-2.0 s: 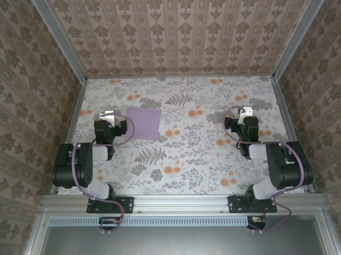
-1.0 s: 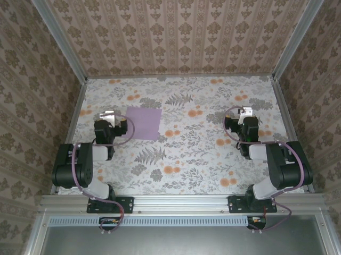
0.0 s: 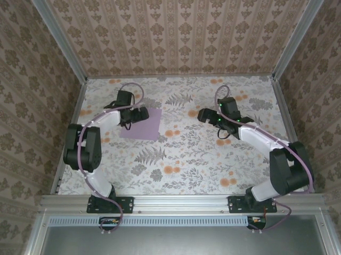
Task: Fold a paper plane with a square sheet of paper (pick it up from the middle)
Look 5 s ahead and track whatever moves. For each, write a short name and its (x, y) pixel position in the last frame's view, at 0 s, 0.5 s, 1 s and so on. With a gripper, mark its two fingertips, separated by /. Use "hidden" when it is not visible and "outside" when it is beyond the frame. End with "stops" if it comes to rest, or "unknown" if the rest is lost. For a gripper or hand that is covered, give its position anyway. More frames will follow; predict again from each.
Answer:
purple square paper sheet: (141, 123) (151, 125) (161, 126) (162, 127) (167, 130) (187, 140) (187, 140) (187, 140) (187, 139) (183, 138) (173, 130)
robot's left gripper: (130, 121)/(145, 116) (140, 130)/(153, 125) (154, 125)/(164, 118) (120, 127)/(130, 116) (117, 129)/(129, 117) (117, 129)/(130, 117) (120, 129)/(132, 117) (122, 129)/(135, 118) (122, 129)/(135, 118) (128, 129)/(140, 118) (146, 126)/(155, 118)
robot's right gripper: (201, 115)/(216, 120) (188, 116)/(204, 121) (184, 120)/(195, 123) (150, 132)/(158, 132) (157, 141)/(166, 140) (182, 149)/(193, 146) (175, 138)/(192, 132) (177, 142)/(193, 136) (179, 141)/(193, 136) (181, 138)/(189, 137) (172, 125)/(176, 127)

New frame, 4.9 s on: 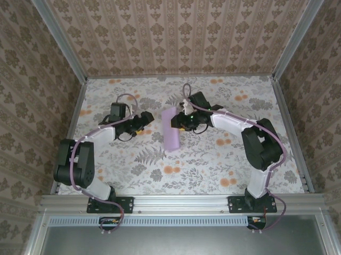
purple square paper sheet: (171, 130) (179, 134) (184, 137) stops
robot's left gripper: (143, 128)/(153, 119) (157, 129)/(164, 122) (172, 129)/(175, 126) (179, 133)/(179, 133) (178, 135)/(178, 135) (178, 135)/(179, 135) (171, 127)/(174, 126) (157, 119)/(163, 116) (176, 129)/(180, 127) (181, 131)/(183, 130) (180, 135)/(180, 135)
robot's right gripper: (171, 126)/(175, 128) (178, 130)/(184, 133) (184, 135)/(191, 137) (185, 135)/(192, 137) (185, 133)/(194, 136) (186, 136)/(194, 138) (189, 138)/(195, 139) stops

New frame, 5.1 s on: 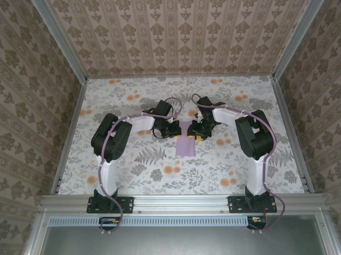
robot's right gripper: (189, 138)/(195, 140) (193, 130)/(199, 133) (185, 136)/(185, 136) (185, 135)/(185, 135) (190, 136)/(190, 136) (196, 132)/(196, 133) (187, 134)/(188, 134) (202, 129)/(202, 129) (187, 130)/(187, 130) (197, 124)/(197, 124) (190, 121)/(190, 121)

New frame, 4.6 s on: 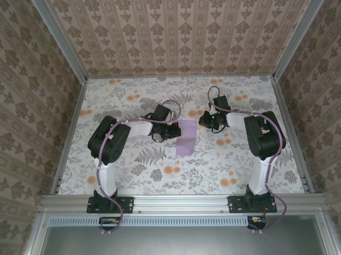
robot's left gripper: (179, 137)/(179, 137) (179, 137)/(179, 137) (179, 136)/(179, 136) (179, 136)/(179, 136) (179, 136)/(179, 136) (179, 136)/(179, 136) (179, 136)/(179, 136) (179, 137)/(179, 137) (179, 137)/(179, 137) (179, 135)/(179, 135) (172, 130)/(175, 130)
robot's right gripper: (199, 123)/(199, 123) (189, 121)/(189, 121) (199, 120)/(200, 120) (190, 134)/(191, 134) (189, 141)/(189, 141) (193, 146)/(194, 146) (188, 141)/(188, 141) (188, 148)/(188, 148) (191, 152)/(192, 152) (197, 152)/(198, 152) (186, 131)/(186, 131)

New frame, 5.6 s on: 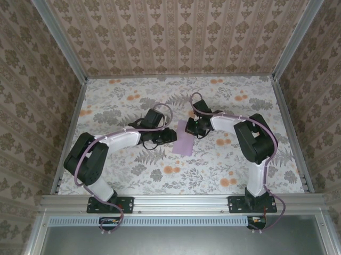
purple square paper sheet: (185, 138) (190, 141) stops
robot's left gripper: (172, 140)/(176, 139) (185, 147)/(186, 147) (195, 142)/(196, 142) (197, 146)/(198, 146) (196, 147)/(196, 147) (195, 147)/(195, 147) (195, 147)/(196, 147) (196, 147)/(196, 147) (195, 147)/(196, 147) (192, 154)/(192, 154) (189, 159)/(190, 159)
robot's right gripper: (188, 132)/(188, 132) (194, 134)/(194, 134) (198, 136)/(199, 136) (197, 139)/(197, 139) (197, 139)/(198, 139) (200, 135)/(200, 135) (207, 125)/(207, 125) (204, 127)/(204, 127) (198, 135)/(198, 135) stops

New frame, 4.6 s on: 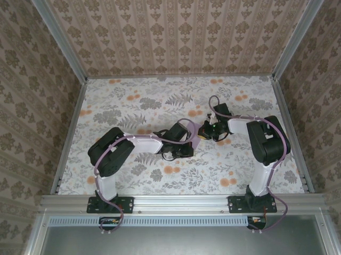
purple square paper sheet: (190, 140) (190, 139) (190, 138) (188, 140) (181, 146) (181, 146) (181, 146) (181, 146) (181, 146) (176, 145) (174, 145)
robot's left gripper: (192, 155)/(192, 155) (187, 158)/(187, 158) (153, 136)/(164, 132) (149, 141)/(164, 135) (160, 152)/(174, 146) (166, 159)/(176, 154) (167, 160)/(177, 154) (171, 153)/(179, 148) (175, 150)/(178, 148) (171, 151)/(171, 151) (169, 150)/(171, 149)
robot's right gripper: (198, 135)/(198, 135) (198, 135)/(198, 135) (192, 129)/(198, 130) (191, 128)/(198, 130) (182, 134)/(188, 134) (185, 133)/(189, 134) (185, 133)/(189, 134) (185, 133)/(189, 134) (184, 133)/(188, 134) (184, 134)/(187, 134) (181, 138)/(183, 139)

